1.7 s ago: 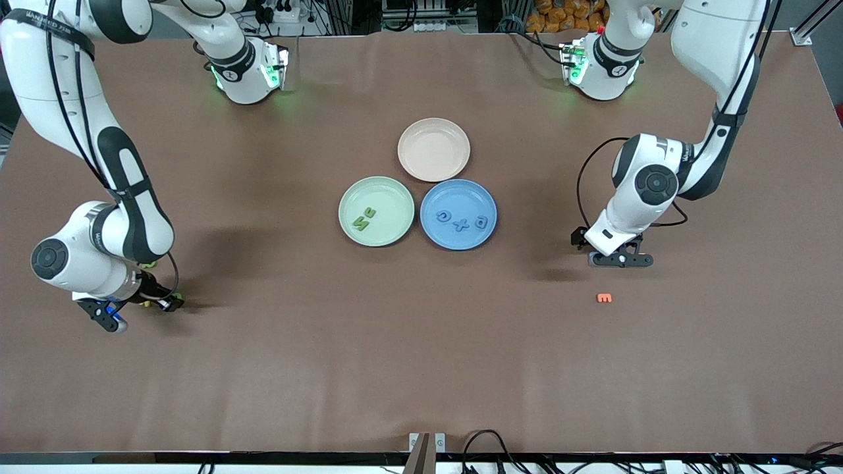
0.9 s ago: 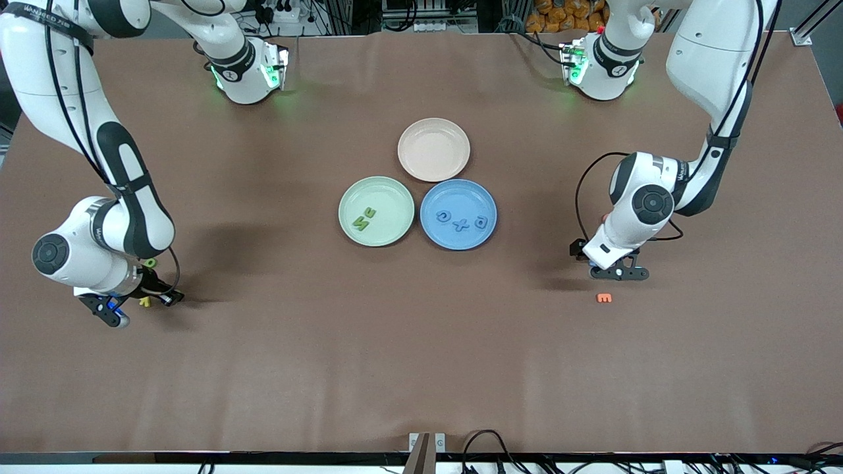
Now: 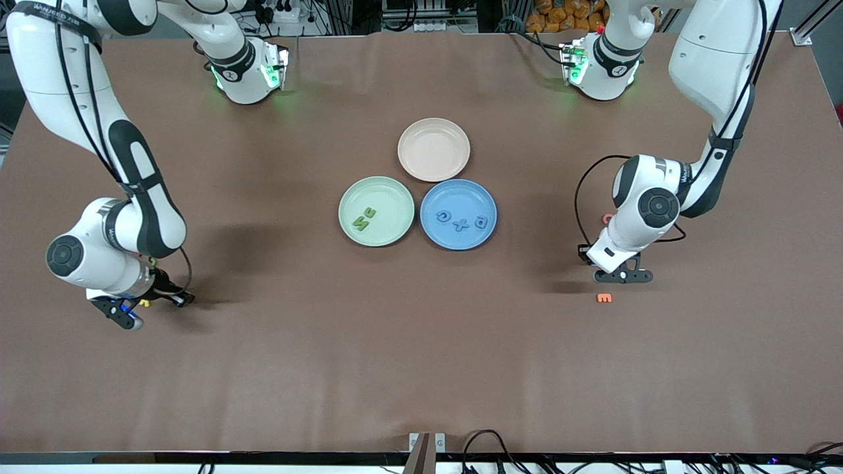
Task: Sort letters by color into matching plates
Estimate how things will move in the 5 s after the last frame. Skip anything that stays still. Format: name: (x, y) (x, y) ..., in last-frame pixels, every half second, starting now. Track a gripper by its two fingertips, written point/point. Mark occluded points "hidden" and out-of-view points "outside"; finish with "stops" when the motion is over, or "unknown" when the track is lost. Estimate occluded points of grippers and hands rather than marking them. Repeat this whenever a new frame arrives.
robot's left gripper: (590, 262)/(600, 262) (583, 263)/(593, 262) (544, 248)/(554, 246) (507, 225)/(516, 222) (485, 208)/(494, 205) (472, 201)/(486, 197) (474, 214)/(506, 204) (526, 253)/(559, 242) (571, 256)/(609, 249) (599, 256)/(639, 250) (659, 235)/(704, 232)
robot's right gripper: (182, 293)/(191, 299) (206, 287)/(216, 293) (248, 275)/(260, 279) (309, 254)/(323, 255) (349, 231)/(362, 230) (365, 224)/(378, 222) (364, 224)/(383, 221) (349, 231)/(383, 226) (295, 261)/(331, 260) (222, 283)/(258, 286) (161, 283)/(194, 290)

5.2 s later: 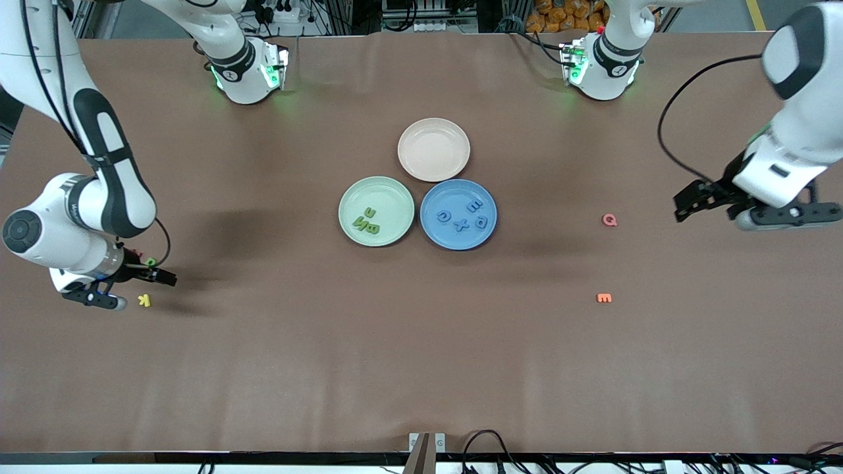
robot's left gripper: (678, 220)/(726, 217) (723, 201)/(777, 201) (727, 182)/(783, 183) (723, 181)/(779, 183) (716, 182)/(772, 185) (717, 185)/(773, 188) (719, 186)/(775, 188) stops
robot's right gripper: (143, 276)/(175, 283) (140, 268)/(170, 276) (142, 263)/(171, 272) (142, 261)/(171, 270) (143, 260)/(169, 268) (151, 265)/(164, 269) (152, 266)/(160, 269) (160, 269)/(169, 271) (184, 272)/(193, 275) (226, 268)/(235, 271) (271, 254)/(280, 255)

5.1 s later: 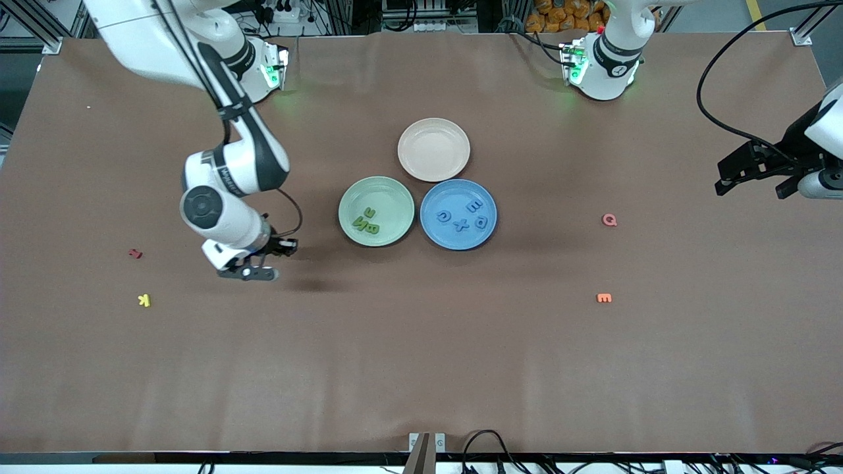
robot's right gripper: (277, 252)/(286, 253) (321, 233)/(331, 232) (346, 220)/(355, 218) (357, 215)/(369, 212) (345, 221)/(378, 211) (303, 251)/(336, 239) (238, 277)/(273, 264) (168, 284)/(206, 277) (128, 281)/(167, 278) (93, 264)/(136, 263) (72, 254)/(118, 258)

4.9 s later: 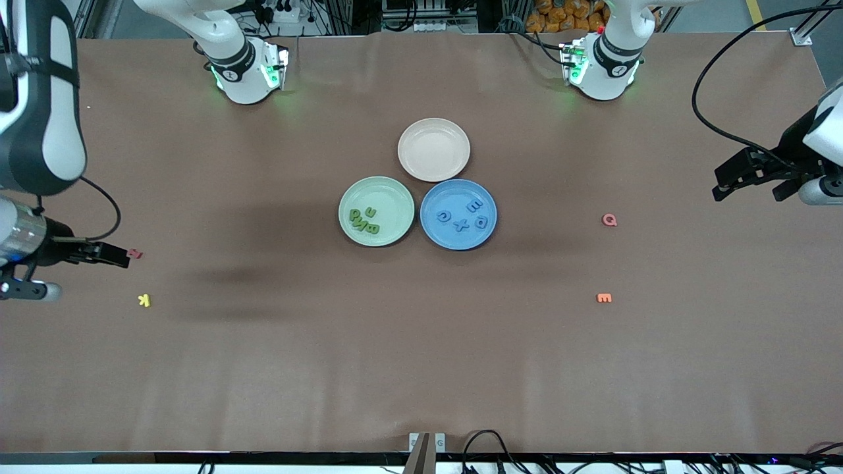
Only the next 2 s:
robot's right gripper: (81, 259)/(126, 263) (42, 217)/(91, 220) (24, 182)/(78, 182) (47, 187)/(101, 186) (64, 199)/(115, 199)

